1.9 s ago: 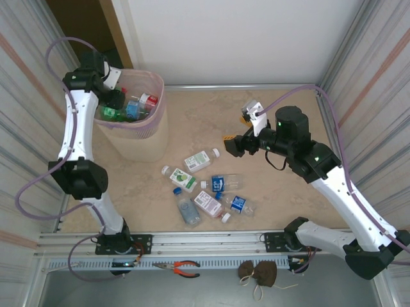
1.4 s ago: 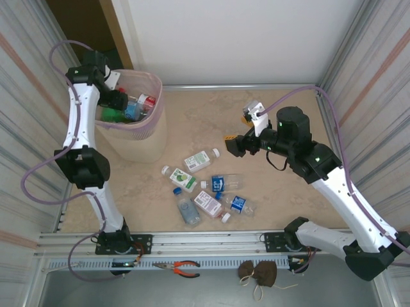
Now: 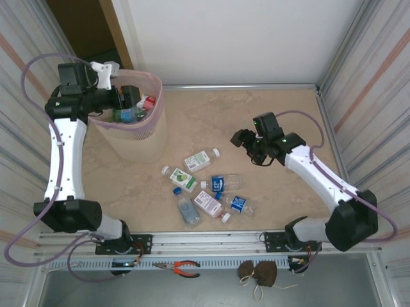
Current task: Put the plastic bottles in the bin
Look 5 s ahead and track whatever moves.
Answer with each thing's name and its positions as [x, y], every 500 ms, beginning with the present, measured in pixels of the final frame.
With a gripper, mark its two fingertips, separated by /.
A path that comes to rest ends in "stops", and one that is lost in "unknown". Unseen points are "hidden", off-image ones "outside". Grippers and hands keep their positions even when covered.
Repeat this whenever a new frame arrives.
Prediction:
clear bottle with pale green text label: [201, 160] [201, 160] [201, 160] [206, 155] [215, 146] [223, 137] [224, 135] [220, 138] [216, 141] [211, 135] [205, 123]
robot's left gripper: [127, 94]/[141, 93] [133, 99]/[144, 99] [134, 97]/[145, 97] [135, 97]/[145, 97] [137, 94]/[146, 95] [172, 96]/[177, 103] [199, 103]/[200, 117] [218, 122]/[211, 147] [219, 136]/[211, 159] [218, 139]/[211, 159] [206, 125]/[205, 144]
robot's right gripper: [234, 142]/[248, 154] [219, 149]/[226, 162] [212, 149]/[218, 161] [214, 151]/[217, 158] [226, 134]/[229, 142] [232, 113]/[238, 117] [234, 122]/[239, 117] [223, 141]/[226, 129] [221, 140]/[223, 126] [221, 139]/[223, 126] [228, 136]/[240, 109]

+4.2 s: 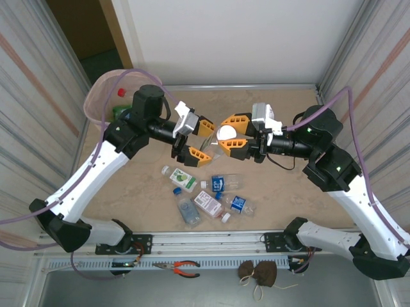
clear bottle with pale green text label: [215, 142] [209, 130] [196, 115] [159, 87] [140, 86] [141, 97] [145, 105] [147, 109] stops
robot's left gripper: [218, 138]/[211, 159] [216, 138]/[211, 157] [191, 110]/[196, 127] [148, 89]/[161, 97] [128, 95]/[142, 97] [138, 112]/[150, 112] [137, 113]/[151, 112] [136, 106]/[149, 106] [133, 97]/[145, 98] [157, 144]/[169, 147] [160, 182]/[171, 179]
robot's right gripper: [221, 139]/[223, 126] [220, 138]/[225, 118] [236, 133]/[251, 106] [232, 122]/[252, 102] [233, 122]/[252, 103] [234, 123]/[253, 105] [234, 122]/[253, 105] [235, 122]/[254, 105] [236, 123]/[255, 106] [237, 126]/[255, 110] [237, 133]/[255, 119]

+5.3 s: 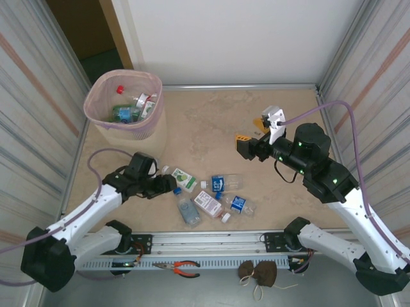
blue-capped bottle with grey-blue label: [187, 208] [187, 208] [187, 208] [187, 209] [187, 209] [186, 210] [177, 192] [163, 160] [147, 117] [135, 91] [134, 85]
robot's left gripper: [164, 190]/[176, 186] [171, 191]/[180, 186] [173, 192]/[181, 187] [175, 192]/[181, 188] [174, 193]/[181, 189] [175, 193]/[180, 189] [169, 174]/[174, 172] [154, 127]/[161, 127] [122, 81]/[128, 78] [100, 73]/[104, 67] [106, 81]/[108, 74]
robot's right gripper: [237, 135]/[254, 122] [238, 134]/[256, 122] [240, 135]/[257, 123] [240, 135]/[257, 123] [240, 135]/[258, 123] [241, 135]/[258, 123] [243, 136]/[260, 124] [244, 134]/[261, 123] [245, 128]/[261, 116] [239, 125]/[255, 114] [236, 123]/[253, 112]

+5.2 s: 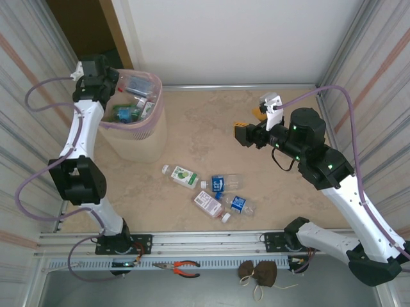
blue-capped bottle with grey-blue label: [136, 85] [135, 90] [134, 94] [134, 99] [134, 103] [133, 106] [133, 108] [132, 107] stops
robot's left gripper: [110, 80]/[112, 74] [118, 87]/[121, 78] [108, 83]/[114, 71] [137, 79]/[139, 75] [133, 87]/[136, 84] [131, 79]/[136, 75] [133, 99]/[138, 96] [133, 109]/[139, 105] stops
robot's right gripper: [236, 123]/[253, 112] [237, 122]/[255, 111] [238, 122]/[255, 111] [238, 122]/[255, 111] [238, 122]/[255, 111] [234, 127]/[251, 120] [244, 142]/[260, 149] [245, 166]/[251, 184] [234, 171]/[238, 189] [233, 173]/[236, 188] [235, 172]/[237, 184]

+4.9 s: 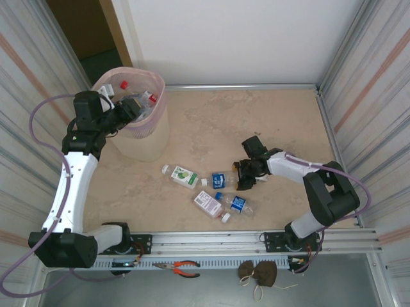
white-capped bottle with blue label: [223, 180] [232, 161] [239, 140] [243, 128] [245, 124] [246, 123] [246, 123] [241, 121] [213, 103] [170, 95] [126, 90]
robot's left gripper: [134, 109]/[139, 105] [153, 105]/[159, 100] [193, 101]/[201, 100] [213, 111]/[220, 107] [220, 118]/[227, 113] [225, 116]/[229, 112] [227, 115]/[229, 112] [223, 113]/[225, 111] [196, 93]/[200, 92] [147, 72]/[154, 72] [106, 67]/[115, 68]
robot's right gripper: [234, 173]/[236, 185] [245, 156]/[244, 168] [254, 135]/[250, 148] [260, 124]/[255, 137] [261, 119]/[256, 132] [262, 119]/[257, 133] [263, 119]/[257, 133] [266, 117]/[258, 137] [279, 112]/[273, 134] [275, 108]/[278, 128] [271, 109]/[276, 128]

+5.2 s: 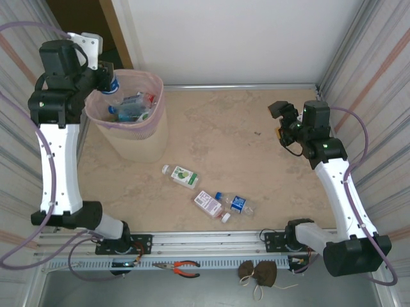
clear bottle with pale green text label: [144, 114] [144, 114] [145, 114] [144, 115] [143, 115] [139, 117] [134, 121] stops
white-capped bottle with blue label: [111, 88] [110, 94] [109, 100] [107, 106] [104, 111] [101, 114] [98, 114] [100, 109] [103, 101] [104, 98] [104, 98]
cream bin with pink liner: [128, 115] [127, 116] [126, 117] [125, 118] [125, 118] [124, 118] stops
robot's left gripper: [98, 64]/[107, 66] [98, 78]/[106, 80] [105, 78]/[112, 80] [106, 84]/[120, 87] [108, 89]/[116, 91] [108, 107]/[113, 108] [110, 93]/[116, 93] [122, 102]/[128, 101] [127, 113]/[132, 112] stops
robot's right gripper: [270, 109]/[276, 128] [270, 109]/[277, 127] [271, 109]/[278, 127] [273, 109]/[279, 128] [272, 110]/[279, 128] [272, 112]/[279, 130] [264, 117]/[273, 132] [237, 139]/[251, 145] [213, 187]/[226, 180] [219, 220]/[229, 208] [222, 226]/[230, 215]

